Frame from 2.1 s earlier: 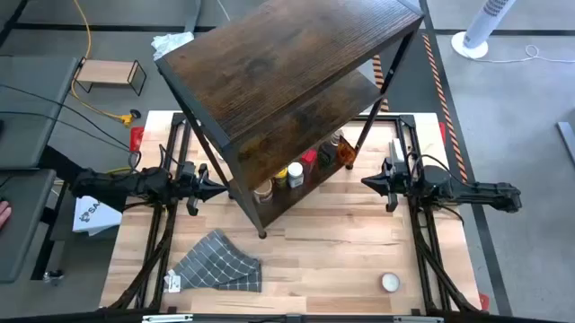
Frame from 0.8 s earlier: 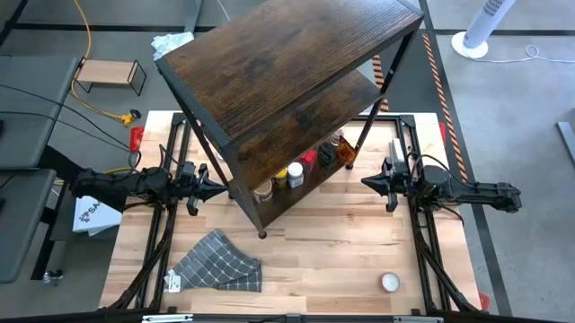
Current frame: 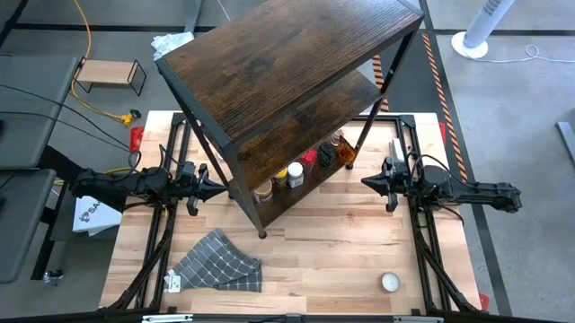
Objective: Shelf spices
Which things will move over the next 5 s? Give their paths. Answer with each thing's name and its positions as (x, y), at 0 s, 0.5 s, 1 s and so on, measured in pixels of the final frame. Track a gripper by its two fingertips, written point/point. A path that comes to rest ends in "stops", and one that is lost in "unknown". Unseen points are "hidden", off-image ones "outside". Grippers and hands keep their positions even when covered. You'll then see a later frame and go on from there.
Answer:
dark wooden shelf: (285, 99) (285, 99) (285, 99) (285, 99) (285, 98) (280, 95) (265, 89) (258, 88) stops
amber spice container: (346, 153) (346, 153) (346, 153) (346, 153) (346, 152) (342, 151) (331, 151) (325, 151) stops
dark green spice box: (326, 154) (326, 154) (326, 154) (326, 154) (326, 154) (323, 153) (312, 150) (306, 150) stops
red spice box: (308, 161) (308, 161) (308, 161) (308, 161) (308, 160) (303, 157) (290, 150) (284, 148) stops
white spice bottle: (296, 175) (296, 175) (296, 175) (296, 175) (295, 174) (290, 170) (275, 163) (269, 161) stops
yellow-lidded spice jar: (280, 177) (280, 177) (280, 177) (280, 177) (280, 176) (275, 171) (260, 160) (254, 158) stops
tan-lidded canister: (262, 190) (262, 190) (262, 190) (262, 190) (262, 190) (256, 184) (240, 170) (234, 167) stops
small clear spice jar: (336, 137) (336, 137) (336, 137) (336, 137) (336, 137) (334, 137) (327, 137) stops
robot's left gripper: (226, 189)/(226, 189) (226, 189)/(226, 189) (225, 186)/(225, 186) (213, 181)/(213, 181) (233, 171)/(233, 171) (224, 152)/(224, 152) (203, 130)/(203, 130) (203, 123)/(203, 123) (199, 125)/(199, 125) (204, 138)/(204, 138) (206, 151)/(206, 151)
robot's right gripper: (361, 180)/(361, 180) (361, 180)/(361, 180) (361, 180)/(361, 180) (361, 180)/(361, 180) (361, 180)/(361, 180) (361, 180)/(361, 180) (361, 180)/(361, 180) (361, 179)/(361, 179) (377, 139)/(377, 139) (349, 121)/(349, 121) (334, 124)/(334, 124)

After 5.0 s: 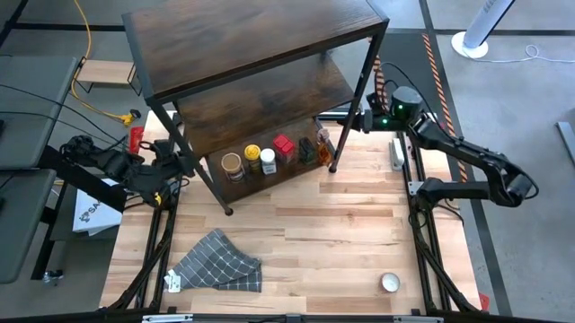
dark wooden shelf: (257, 88) (255, 95) (254, 101) (253, 102) (253, 102) (253, 102) (253, 98) (255, 89) (257, 78) stops
amber spice container: (324, 152) (321, 180) (321, 194) (321, 196) (321, 196) (321, 196) (320, 195) (319, 185) (318, 171) (318, 166) (318, 166)
dark green spice box: (305, 151) (305, 172) (304, 183) (304, 185) (304, 185) (304, 185) (304, 183) (303, 173) (303, 159) (303, 153) (303, 153)
red spice box: (283, 149) (282, 165) (282, 175) (282, 177) (282, 177) (282, 177) (283, 174) (283, 163) (282, 150) (282, 144) (282, 144)
white spice bottle: (268, 161) (262, 175) (261, 183) (261, 184) (261, 184) (261, 184) (261, 180) (261, 170) (261, 156) (261, 151) (261, 151)
yellow-lidded spice jar: (253, 158) (249, 169) (248, 176) (248, 177) (248, 177) (248, 177) (249, 172) (249, 161) (250, 147) stops
tan-lidded canister: (233, 167) (227, 174) (225, 179) (225, 179) (225, 179) (225, 179) (226, 173) (227, 162) (227, 149) stops
small clear spice jar: (323, 138) (326, 161) (327, 175) (327, 178) (327, 178) (327, 178) (327, 177) (326, 168) (325, 154) (325, 148) (325, 148)
robot's left gripper: (206, 151)/(206, 151) (205, 157)/(205, 157) (203, 168)/(203, 168) (178, 211)/(178, 211) (197, 217)/(197, 217) (203, 204)/(203, 204) (203, 193)/(203, 193) (204, 181)/(204, 181) (197, 163)/(197, 163) (202, 166)/(202, 166) (209, 179)/(209, 179)
robot's right gripper: (334, 124)/(334, 124) (341, 156)/(341, 156) (356, 178)/(356, 178) (371, 188)/(371, 188) (372, 204)/(372, 204) (362, 193)/(362, 193) (334, 202)/(334, 202) (337, 180)/(337, 180) (337, 162)/(337, 162) (331, 171)/(331, 171) (334, 212)/(334, 212)

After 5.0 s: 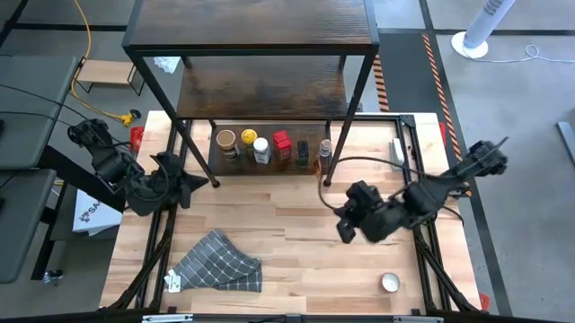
amber spice container: (318, 166) (318, 166) (318, 166) (318, 166) hidden hidden hidden hidden hidden (364, 182) (361, 188)
robot's left gripper: (209, 179)/(209, 179) (196, 186)/(196, 186) (191, 187)/(191, 187) (195, 183)/(195, 183) (195, 183)/(195, 183) (195, 182)/(195, 182) (195, 181)/(195, 181) (195, 180)/(195, 180) (196, 178)/(196, 178) (196, 175)/(196, 175) (196, 173)/(196, 173)
robot's right gripper: (334, 212)/(334, 212) (325, 215)/(325, 215) (313, 193)/(323, 191) (306, 172)/(326, 169) (303, 166)/(323, 164) (313, 162)/(318, 162) (313, 195)/(313, 195) (341, 225)/(341, 225) (365, 190)/(365, 190) (368, 183)/(368, 183) (364, 186)/(373, 185)

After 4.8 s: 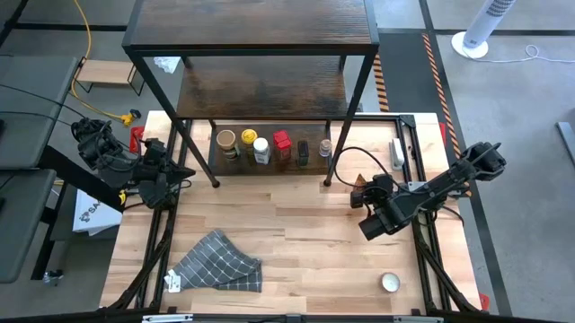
dark wooden shelf: (257, 74) (257, 74) (257, 74) (257, 74) (257, 74) (258, 73) (269, 71) stops
dark green spice box: (303, 153) (303, 153) (303, 153) (303, 153) (303, 153) (304, 152) (311, 141) (314, 137) stops
red spice box: (282, 144) (282, 144) (282, 144) (282, 144) (282, 144) (283, 143) (289, 136) stops
white spice bottle: (261, 151) (261, 151) (261, 151) (261, 151) (261, 151) (263, 150) (271, 144) stops
yellow-lidded spice jar: (250, 143) (250, 143) (250, 143) (250, 143) (250, 143) (250, 142) (258, 139) stops
tan-lidded canister: (228, 144) (228, 144) (228, 144) (228, 144) (228, 144) (229, 144) (237, 144) stops
small clear spice jar: (325, 148) (325, 148) (325, 148) (325, 148) (325, 148) (326, 146) (330, 131) (332, 125) stops
robot's left gripper: (196, 172)/(196, 172) (198, 185)/(197, 189) (198, 198)/(194, 208) (218, 202)/(219, 209) (232, 213)/(232, 213) (243, 225)/(243, 226) (257, 226)/(257, 226) (248, 215)/(248, 215) (233, 198)/(233, 198) (228, 202)/(228, 202) (230, 214)/(230, 214)
robot's right gripper: (365, 184)/(369, 183) (364, 183)/(377, 180) (340, 188)/(353, 184) (330, 168)/(335, 167) (332, 170)/(332, 170) (328, 160)/(328, 160) (344, 132)/(344, 132) (323, 154)/(323, 154) (324, 162)/(324, 162) (318, 159)/(329, 160) (304, 152)/(320, 149)

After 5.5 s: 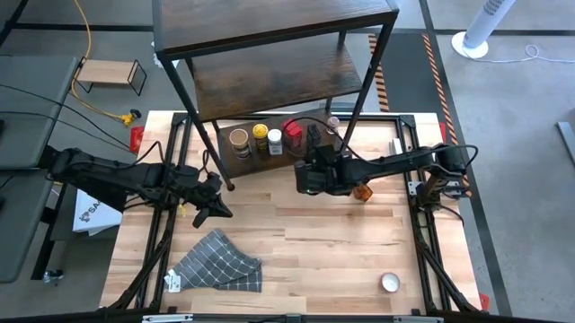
dark green spice box: (314, 137) (314, 137) (312, 137) (314, 144) (340, 191) (349, 204) (354, 213) (353, 220) stops
robot's left gripper: (232, 216)/(232, 216) (233, 215)/(233, 215) (236, 212)/(236, 212) (235, 202)/(235, 202) (232, 186)/(232, 186) (245, 178)/(245, 178) (256, 195)/(256, 195) (255, 192)/(255, 192) (254, 204)/(254, 204) (243, 236)/(243, 236) (226, 208)/(226, 208)
robot's right gripper: (307, 152)/(322, 149) (307, 139)/(321, 136) (309, 140)/(316, 139) (311, 151)/(316, 149) (337, 197)/(342, 195) (349, 215)/(353, 213) (350, 219)/(356, 216) (347, 226)/(359, 217) (347, 210)/(359, 201) (327, 180)/(341, 174) (294, 163)/(306, 155)

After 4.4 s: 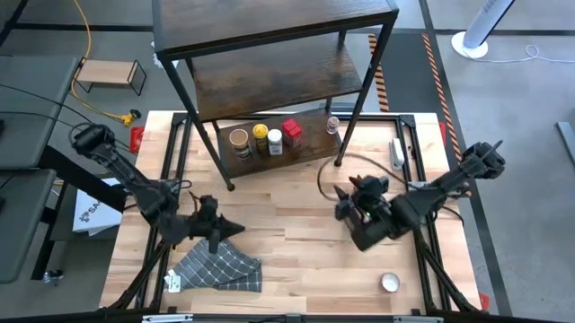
dark wooden shelf: (273, 70) (273, 70) (273, 70) (274, 70) (279, 71) (284, 72) (288, 77) (290, 86) stops
red spice box: (292, 133) (292, 133) (292, 133) (293, 133) (296, 133) (298, 133) (301, 137) (305, 144) stops
white spice bottle: (275, 142) (275, 142) (275, 142) (276, 142) (279, 142) (281, 143) (285, 147) (291, 157) stops
yellow-lidded spice jar: (261, 137) (261, 137) (261, 137) (261, 137) (264, 138) (267, 138) (271, 144) (276, 156) stops
tan-lidded canister: (240, 144) (240, 144) (240, 144) (240, 144) (243, 144) (246, 144) (251, 151) (256, 166) stops
robot's left gripper: (244, 230)/(244, 230) (232, 220)/(232, 220) (209, 174)/(209, 174) (194, 143)/(194, 143) (209, 152)/(209, 152) (219, 150)/(219, 150) (234, 156)/(234, 156) (239, 184)/(239, 184) (222, 173)/(222, 173) (218, 177)/(218, 177) (218, 174)/(218, 174)
robot's right gripper: (334, 185)/(347, 178) (296, 166)/(307, 157) (290, 181)/(300, 173) (295, 196)/(306, 188) (296, 191)/(308, 184) (292, 190)/(303, 182) (291, 196)/(302, 187) (294, 196)/(305, 186) (317, 167)/(332, 159) (309, 153)/(321, 145) (302, 144)/(312, 133)

